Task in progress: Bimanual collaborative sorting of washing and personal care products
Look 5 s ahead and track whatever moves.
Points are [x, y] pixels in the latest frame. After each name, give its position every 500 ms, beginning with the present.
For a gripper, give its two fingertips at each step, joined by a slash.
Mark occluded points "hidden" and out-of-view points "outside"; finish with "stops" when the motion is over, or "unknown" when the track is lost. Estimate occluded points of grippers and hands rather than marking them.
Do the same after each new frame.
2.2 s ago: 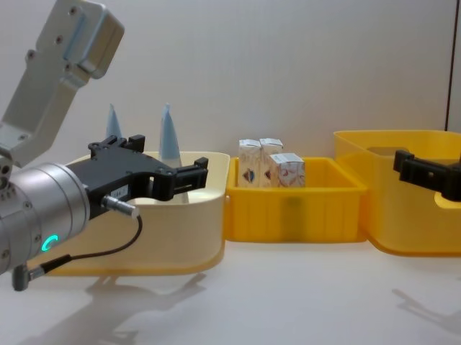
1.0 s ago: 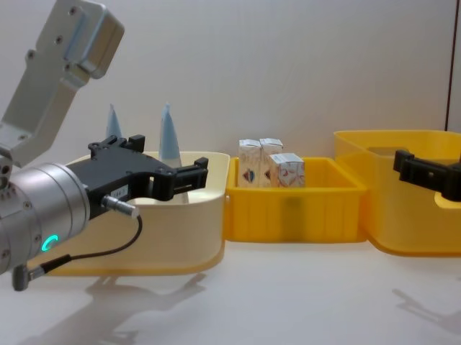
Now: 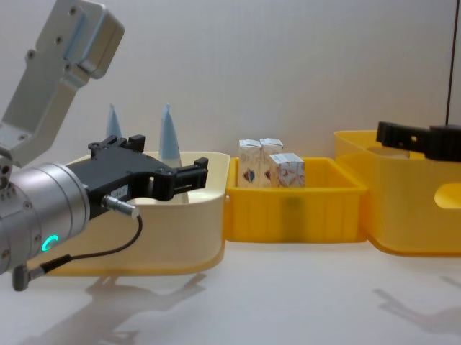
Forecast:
right gripper: [381, 133]/[448, 132] [351, 131]/[415, 129] [321, 129]/[382, 126] [290, 127]/[349, 123] [275, 141]/[333, 136] [263, 154]/[318, 149] [259, 162]/[314, 157] [254, 165]/[309, 160] [253, 166]/[302, 162] [260, 166]/[296, 162] [264, 165]/[293, 162]

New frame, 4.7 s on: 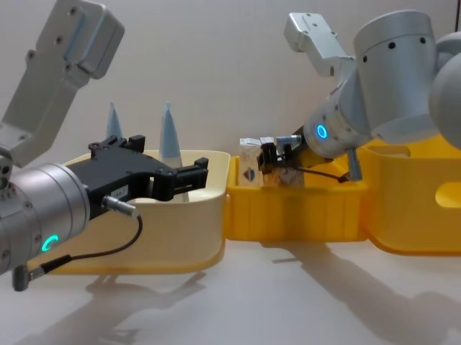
white and orange soap box: [287, 191] [286, 190] [301, 135] [316, 79] [345, 62] [383, 70] [370, 109] [435, 200] [440, 205] stops
left gripper: [202, 172]/[138, 145] [202, 172]/[138, 145] [202, 172]/[138, 145] [202, 172]/[138, 145] [202, 172]/[138, 145] [202, 172]/[138, 145] [202, 172]/[138, 145] [202, 172]/[138, 145] [202, 172]/[138, 145] [177, 166]/[113, 140] [152, 160]/[88, 134]
right gripper: [264, 165]/[294, 162] [264, 165]/[293, 162] [281, 107]/[310, 105] [298, 49]/[326, 48] [327, 33]/[355, 32] [364, 44]/[393, 43] [350, 80]/[379, 78] [329, 98]/[386, 95] [326, 102]/[382, 98] stops

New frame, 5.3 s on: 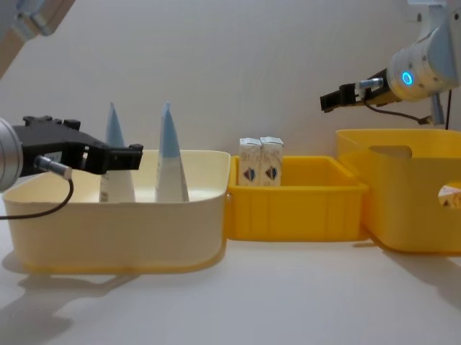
left gripper: [137, 157]/[73, 131] [139, 166]/[79, 141] [140, 175]/[85, 151] [142, 184]/[91, 161] [143, 182]/[93, 160] [145, 181]/[96, 159] [146, 180]/[99, 159] [143, 179]/[105, 162] [138, 176]/[112, 166] [136, 174]/[116, 167] [136, 174]/[117, 167]

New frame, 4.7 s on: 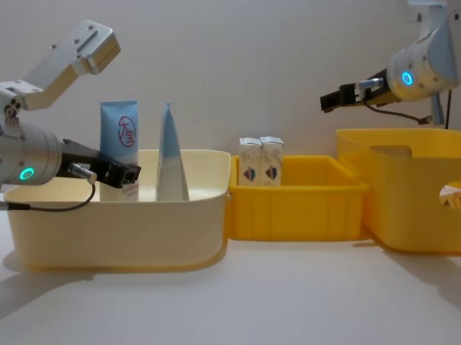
blue and white cosmetic tube: [120, 170] [120, 170] [120, 168] [119, 146] [113, 81] [109, 6] [128, 0] [144, 0] [160, 0] [174, 0] [183, 0]
left gripper: [136, 174]/[117, 167] [136, 174]/[117, 167] [137, 172]/[118, 165] [136, 150]/[118, 143] [133, 84]/[114, 78] [132, 5]/[113, 2] [149, 0]/[131, 0] [164, 0]/[146, 0] [178, 0]/[161, 0] [191, 0]/[174, 0] [199, 0]/[183, 0]
right gripper: [325, 103]/[382, 99] [325, 103]/[382, 99] [325, 103]/[382, 99] [325, 103]/[382, 99] [325, 103]/[382, 99] [324, 103]/[381, 98] [317, 98]/[372, 91] [300, 87]/[351, 73] [282, 75]/[330, 54] [266, 63]/[311, 41] [252, 50]/[295, 35]

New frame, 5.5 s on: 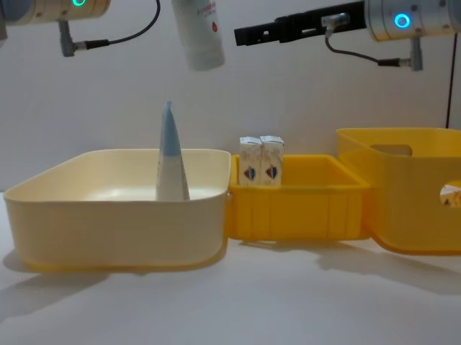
blue and white cosmetic tube: [193, 0] [196, 6] [199, 11] [202, 17] [202, 18] [202, 18] [201, 18] [200, 18] stops
left gripper: [208, 0]/[193, 0] [211, 0]/[196, 1] [214, 0]/[199, 3] [217, 0]/[202, 4] [218, 1]/[203, 5] [219, 1]/[204, 6] [218, 1]/[204, 5] [217, 1]/[202, 5] stops
right gripper: [238, 37]/[279, 29] [230, 42]/[273, 31] [221, 46]/[266, 33] [213, 51]/[259, 34] [208, 58]/[249, 43] [202, 65]/[238, 51] [194, 66]/[230, 51] [184, 64]/[224, 50] [179, 62]/[218, 49] [181, 60]/[201, 54] [180, 60]/[201, 54]

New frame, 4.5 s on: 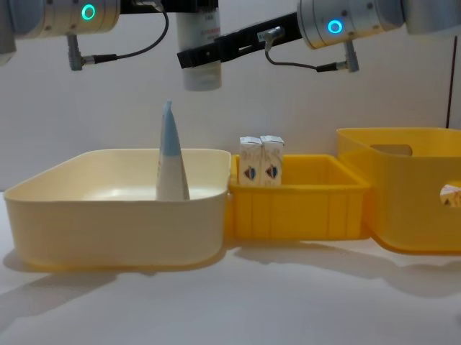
blue and white cosmetic tube: [198, 18] [198, 18] [197, 18] [197, 18] [212, 11] [237, 0] [292, 0] [341, 0] [383, 34] [400, 85] [417, 135]
left gripper: [215, 0]/[200, 4] [215, 0]/[200, 4] [216, 0]/[200, 4] [221, 0]/[197, 4] [226, 0]/[193, 5] [230, 0]/[189, 5] stops
right gripper: [181, 60]/[201, 54] [180, 60]/[201, 54] [180, 60]/[200, 54] [180, 60]/[200, 54] [195, 53]/[215, 48] [219, 42]/[238, 37] [274, 32]/[292, 27] [323, 38]/[343, 33] [367, 74]/[388, 68] [376, 94]/[411, 86] [385, 114]/[433, 105]

